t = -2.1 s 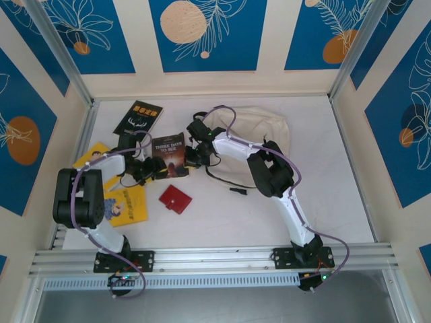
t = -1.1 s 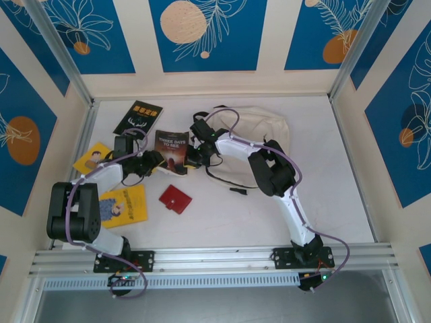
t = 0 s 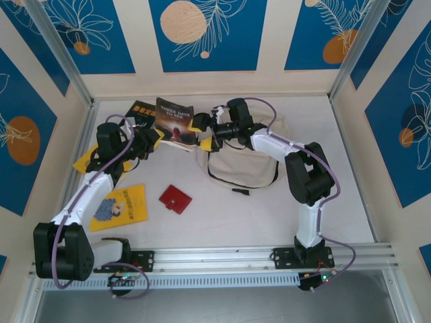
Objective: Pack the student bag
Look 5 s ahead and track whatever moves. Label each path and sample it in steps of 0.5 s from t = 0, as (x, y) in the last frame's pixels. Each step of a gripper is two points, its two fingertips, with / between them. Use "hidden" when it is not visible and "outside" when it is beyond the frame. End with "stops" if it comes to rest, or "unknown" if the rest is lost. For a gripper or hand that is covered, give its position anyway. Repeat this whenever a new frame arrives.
dark Three Days to See book: (175, 124) (177, 121) (178, 118) (178, 119) (177, 120) (175, 129) (172, 144) (172, 145) (172, 145) (170, 143) (183, 143)
beige backpack: (243, 147) (243, 147) (243, 147) (243, 147) (243, 147) (243, 147) (243, 147) (243, 147) (243, 147) (235, 145) (234, 143)
robot's left gripper: (163, 136)/(163, 135) (163, 128)/(163, 127) (165, 135)/(167, 124) (177, 139)/(182, 126) (175, 134)/(177, 127) (173, 146)/(174, 144) (168, 156)/(169, 155) (167, 156)/(169, 156) (167, 157)/(168, 156) (164, 158)/(165, 157) (172, 157)/(173, 157)
robot's right gripper: (188, 129)/(197, 144) (185, 121)/(188, 134) (189, 125)/(190, 127) (187, 124)/(188, 126) (186, 126)/(186, 128) (197, 138)/(207, 148) (223, 172)/(238, 169) (223, 177)/(235, 175) (229, 173)/(230, 173) (217, 129)/(217, 129) (213, 117)/(213, 117)

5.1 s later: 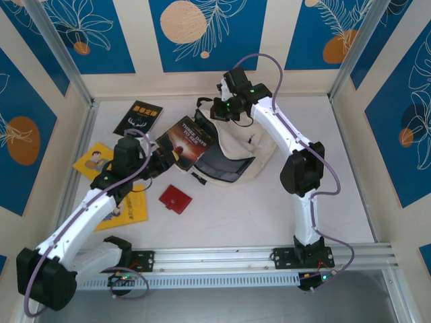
dark Three Days to See book: (186, 143) (207, 148) (220, 139) hidden hidden (226, 136) (222, 137) hidden hidden hidden hidden
yellow book with blue-haired figure: (119, 208) (119, 208) (119, 208) (119, 208) (119, 208) (119, 208) (119, 208) (119, 208) (124, 205) (146, 197) (152, 195)
beige backpack: (234, 143) (230, 143) (228, 142) (228, 142) (227, 143) (226, 143) (224, 144) (223, 145) (224, 145) (229, 147) (230, 147)
red wallet: (175, 199) (175, 199) (175, 199) (175, 199) (175, 199) (175, 199) (175, 199) (175, 199) (175, 199) (192, 198) (196, 198)
robot's left gripper: (176, 158)/(177, 157) (199, 160)/(200, 160) (217, 143)/(218, 142) (226, 132)/(227, 131) (217, 145)/(226, 137) (206, 152)/(215, 144) (153, 158)/(168, 146) (131, 186)/(149, 171) (135, 191)/(153, 178) (167, 181)/(186, 171) (143, 179)/(161, 166)
robot's right gripper: (213, 116)/(213, 116) (211, 108)/(211, 108) (210, 107)/(210, 107) (214, 103)/(215, 103) (219, 105)/(219, 105) (223, 108)/(223, 108) (204, 140)/(204, 140) (200, 155)/(200, 155) (208, 157)/(209, 157) (223, 153)/(223, 154) (201, 149)/(214, 149)

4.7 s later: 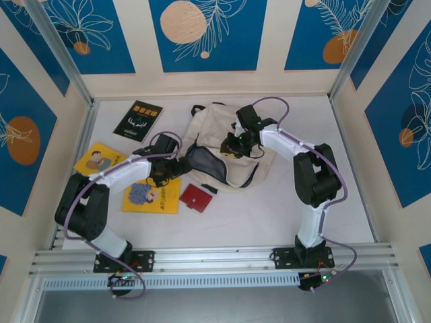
yellow book with blue-haired figure: (152, 195) (152, 195) (152, 195) (156, 192) (161, 188) (162, 186) (163, 186) (167, 181) (167, 178) (174, 158) (182, 133)
red wallet: (196, 198) (196, 198) (196, 198) (199, 201) (202, 203) stops
robot's left gripper: (167, 180)/(186, 170) (131, 191)/(148, 176) (133, 207)/(142, 197) (137, 197)/(144, 190) (140, 180)/(148, 173) (137, 189)/(149, 179) (145, 197)/(156, 186) (152, 190)/(161, 179) (158, 183)/(164, 175) (154, 168)/(156, 166) (170, 136)/(171, 134)
robot's right gripper: (222, 153)/(226, 154) (177, 154)/(189, 150) (167, 178)/(174, 174) (173, 182)/(178, 179) (173, 192)/(179, 190) (172, 172)/(181, 171) (173, 180)/(181, 178) (177, 179)/(184, 178) (177, 178)/(183, 178) (177, 157)/(190, 160) (192, 128)/(203, 137)

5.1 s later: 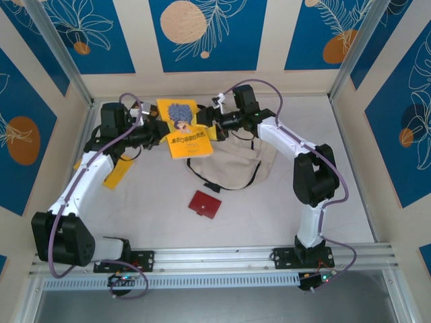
yellow book with blue-haired figure: (184, 129) (187, 124) (190, 121) (193, 120) (197, 119) (195, 121) (192, 125) (186, 130) (169, 143) (152, 156) (155, 159)
robot's left gripper: (173, 132)/(174, 130) (177, 125)/(178, 124) (177, 126)/(179, 122) (183, 138)/(189, 125) (182, 135)/(185, 123) (181, 142)/(184, 126) (185, 139)/(187, 126) (182, 138)/(183, 135) (157, 147)/(159, 145) (145, 160)/(147, 158) (147, 163)/(149, 161)
robot's right gripper: (193, 124)/(202, 134) (198, 117)/(200, 128) (203, 120)/(204, 122) (208, 113)/(208, 115) (205, 120)/(206, 122) (206, 119)/(206, 121) (205, 124)/(205, 126) (209, 125)/(214, 141) (208, 159)/(225, 160) (204, 174)/(215, 171) (215, 162)/(215, 162)

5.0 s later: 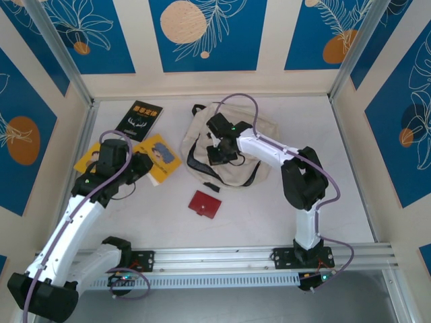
yellow book with blue-haired figure: (155, 159) (172, 161) (182, 159) (201, 149) (218, 137) (227, 132) hidden (224, 138) stops
robot's left gripper: (147, 163)/(149, 161) (161, 165)/(163, 163) (168, 163)/(170, 162) (187, 156)/(189, 154) (207, 140)/(208, 138) (218, 133)/(219, 131) (211, 143)/(220, 133) (198, 149)/(208, 140) (142, 154)/(159, 145) (121, 164)/(140, 153) (123, 158)/(139, 149)
robot's right gripper: (215, 162)/(215, 162) (211, 123)/(211, 123) (202, 119)/(203, 119) (203, 117)/(203, 117) (208, 111)/(208, 111) (214, 110)/(215, 110) (215, 111)/(216, 111) (217, 113)/(217, 113) (217, 132)/(217, 133) (212, 138)/(213, 138) (209, 141)/(209, 142)

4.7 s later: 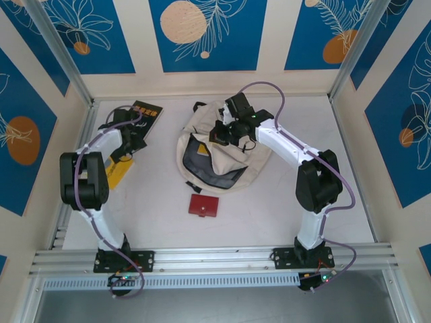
yellow book with cartoon man: (104, 166) (105, 166) (114, 170) (118, 173) (121, 174) (134, 178) (144, 181) (146, 182) stops
robot's left gripper: (121, 158)/(139, 148) (123, 159)/(139, 150) (134, 173)/(150, 164) (136, 172)/(153, 161) (124, 179)/(141, 169) (141, 181)/(156, 175) (154, 185)/(172, 178) (124, 189)/(143, 175) (129, 204)/(142, 190) (133, 201)/(146, 188) (136, 202)/(147, 189)
robot's right gripper: (210, 140)/(211, 140) (209, 142)/(209, 142) (208, 143)/(209, 143) (205, 149)/(205, 149) (202, 157)/(202, 157) (202, 158)/(203, 158) (205, 160)/(208, 160) (172, 154)/(183, 152) (162, 176)/(170, 173) (163, 179)/(169, 177) (164, 182)/(169, 180)

